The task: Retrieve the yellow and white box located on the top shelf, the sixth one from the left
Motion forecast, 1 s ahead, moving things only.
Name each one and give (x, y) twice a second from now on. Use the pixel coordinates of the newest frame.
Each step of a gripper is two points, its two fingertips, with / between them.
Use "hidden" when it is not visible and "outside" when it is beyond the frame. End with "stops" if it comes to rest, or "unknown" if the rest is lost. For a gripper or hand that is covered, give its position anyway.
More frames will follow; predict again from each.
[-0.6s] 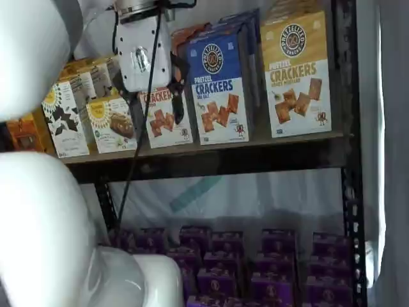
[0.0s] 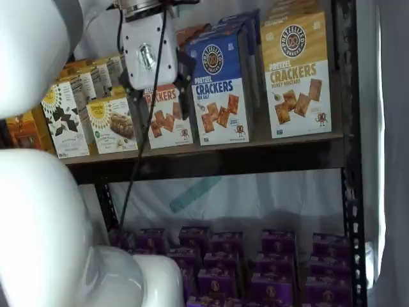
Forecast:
robot gripper: (144, 126)/(185, 120) (179, 111)/(219, 98) (203, 92)/(246, 76)

